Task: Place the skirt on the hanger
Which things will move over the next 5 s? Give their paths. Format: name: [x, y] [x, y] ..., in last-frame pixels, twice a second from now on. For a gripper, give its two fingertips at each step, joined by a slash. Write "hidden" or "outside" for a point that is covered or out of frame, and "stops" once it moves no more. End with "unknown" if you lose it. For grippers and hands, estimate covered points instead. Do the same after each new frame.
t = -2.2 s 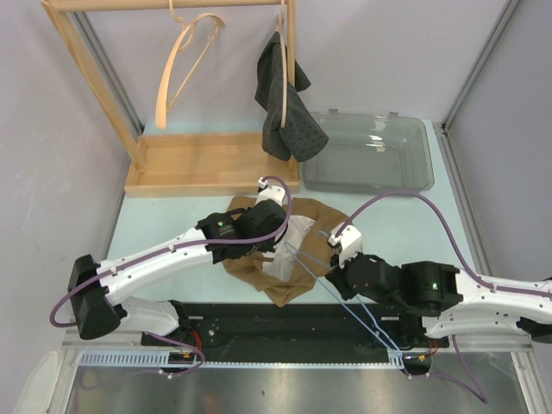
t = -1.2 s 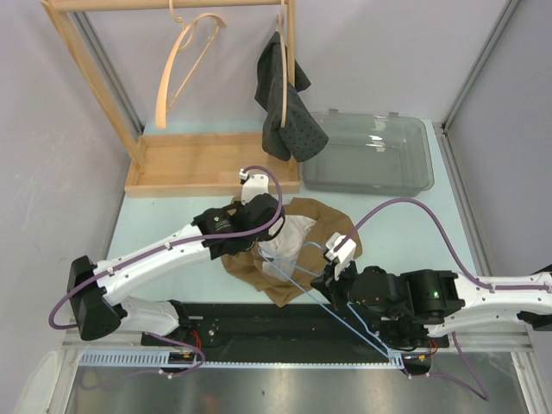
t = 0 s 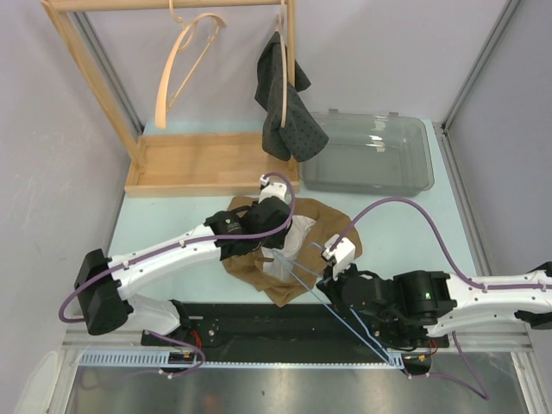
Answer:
light blue wire hanger: [329, 298] [328, 299] [340, 298] [349, 296] [349, 295] [349, 293] [346, 295] [336, 301] stops
robot's left gripper: [268, 232]/[282, 235] [268, 232]/[283, 236] [280, 240]/[289, 243] [278, 248]/[286, 251] [271, 251]/[282, 254] [278, 254]/[278, 254] [287, 241]/[287, 241] [277, 246]/[277, 246] [270, 241]/[270, 241] stops
robot's right gripper: [318, 284]/[318, 284] [313, 280]/[313, 280] [338, 277]/[338, 277] [337, 278]/[337, 278] [336, 275]/[336, 275] [336, 274]/[336, 274] [334, 274]/[334, 274] [318, 283]/[318, 283] stops

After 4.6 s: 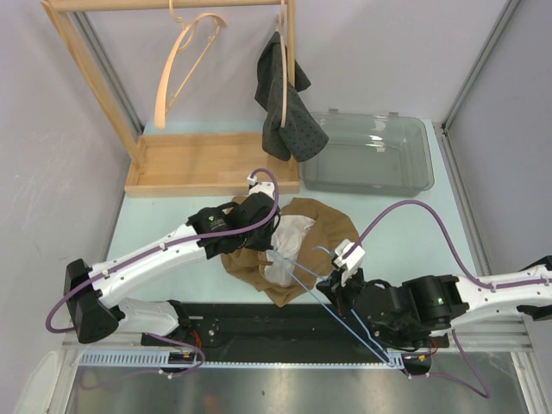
light blue wire hanger: [335, 301] [334, 301] [333, 300] [329, 301] [327, 299] [329, 297] [316, 294] [313, 292] [307, 290] [298, 278] [292, 266]
robot's left gripper: [269, 240]/[269, 240] [269, 240]/[269, 240] [265, 235]/[265, 235] [266, 234]/[266, 234] [266, 234]/[266, 234] [266, 234]/[266, 234] [268, 235]/[268, 235] [270, 234]/[270, 234] [271, 235]/[271, 235] [259, 231]/[277, 231] [227, 222]/[254, 222]
robot's right gripper: [317, 284]/[317, 284] [316, 284]/[316, 284] [319, 285]/[319, 285] [314, 287]/[314, 287] [313, 279]/[313, 279] [315, 278]/[315, 278] [303, 272]/[303, 272] [302, 269]/[302, 269] [295, 268]/[295, 268] [284, 260]/[284, 260] [278, 247]/[278, 247]

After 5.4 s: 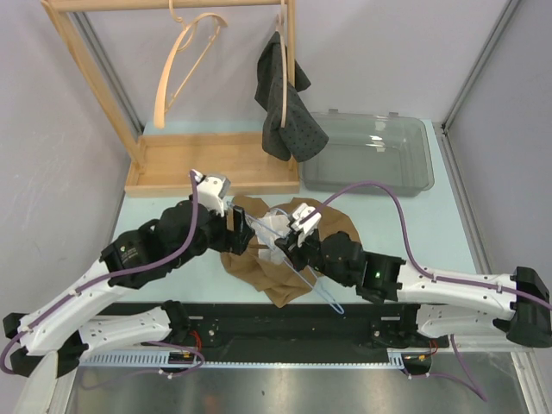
light blue wire hanger: [286, 253] [285, 254] [284, 261] [288, 260] [283, 251] [279, 250] [277, 253] [277, 254] [274, 257] [269, 261] [252, 251]
robot's left gripper: [226, 221]/[253, 230] [233, 219]/[256, 240] [247, 240]/[264, 259] [261, 251]/[263, 253] [257, 253]/[257, 253] [246, 247]/[246, 247] [238, 238]/[251, 248] [247, 226]/[266, 239] [266, 229]/[277, 240] [273, 236]/[273, 236] [258, 226]/[258, 226]
robot's right gripper: [276, 240]/[276, 240] [267, 247]/[267, 247] [270, 257]/[270, 257] [276, 257]/[276, 257] [279, 245]/[284, 235] [288, 237]/[292, 232] [293, 244]/[293, 244] [292, 246]/[292, 246] [288, 250]/[288, 250] [287, 252]/[287, 252] [295, 232]/[314, 216]

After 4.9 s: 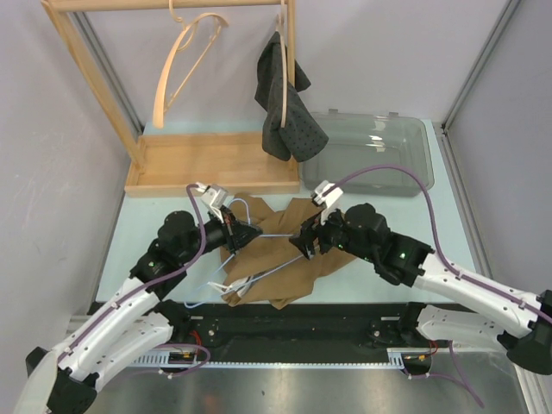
light blue wire hanger: [254, 254] [244, 238] [246, 231] [246, 231] [246, 230] [246, 230] [248, 233] [250, 236] [251, 238] [250, 237] [248, 235]
robot's left gripper: [261, 228]/[261, 228] [246, 208]/[246, 208] [245, 198]/[245, 198] [244, 193]/[244, 193] [247, 194]/[247, 194] [247, 196]/[247, 196] [247, 198]/[247, 198] [251, 207]/[251, 207] [257, 214]/[257, 214] [254, 207]/[254, 207] [254, 206]/[254, 206]
robot's right gripper: [290, 237]/[308, 220] [310, 237]/[327, 228] [291, 248]/[310, 243] [294, 223]/[307, 223] [313, 234]/[314, 234] [294, 235]/[312, 235] [304, 234]/[304, 234] [322, 249]/[322, 249] [312, 250]/[324, 251] [308, 247]/[318, 246] [304, 241]/[315, 240]

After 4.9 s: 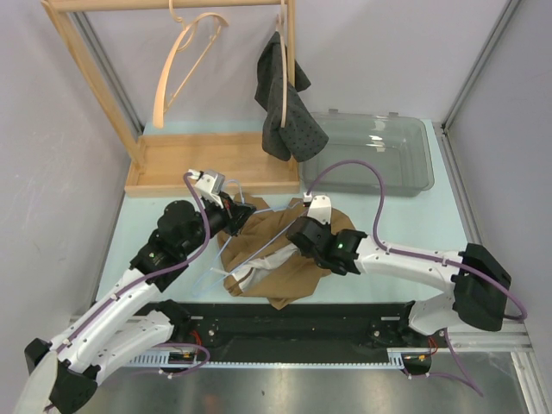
robot's left gripper: [255, 206]/[255, 206] [254, 206]/[254, 206] [254, 207]/[254, 207] [253, 208]/[253, 208] [254, 207]/[254, 207] [258, 214]/[258, 214] [257, 223]/[257, 223] [253, 219]/[253, 219] [257, 223]/[257, 223] [254, 219]/[254, 219] [259, 224]/[259, 224]
robot's right gripper: [302, 241]/[314, 240] [301, 243]/[311, 242] [304, 244]/[305, 244] [307, 239]/[307, 239] [317, 237]/[317, 237] [326, 224]/[326, 224] [320, 224]/[320, 224] [319, 224]/[319, 224] [320, 221]/[320, 221] [320, 218]/[320, 218] [316, 216]/[316, 216]

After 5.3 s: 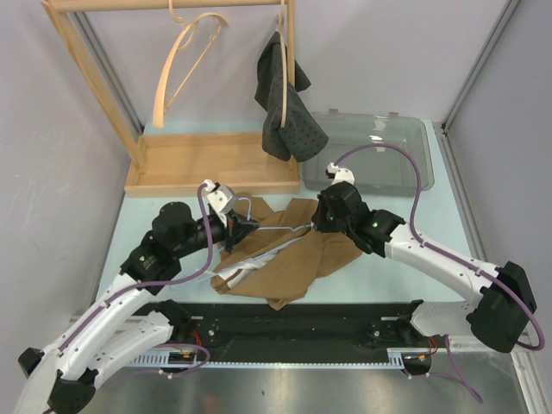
light blue wire hanger: [250, 244] [249, 243] [252, 241] [256, 240] [257, 240] [257, 240] [257, 240] [257, 240] [259, 239] stops
robot's left gripper: [258, 224]/[258, 224] [259, 223]/[259, 223] [264, 220]/[264, 220] [267, 215]/[267, 215] [267, 214]/[267, 214] [267, 214]/[267, 214] [267, 215]/[267, 215] [267, 215]/[267, 215] [269, 214]/[269, 214] [274, 212]/[274, 212] [275, 211]/[275, 211]
robot's right gripper: [314, 218]/[314, 218] [312, 218]/[312, 218] [304, 220]/[304, 220] [302, 221]/[302, 221] [330, 219]/[334, 219] [325, 220]/[333, 220] [320, 218]/[326, 217] [318, 217]/[322, 216] [319, 218]/[319, 218] [310, 221]/[310, 221] [312, 222]/[336, 217]

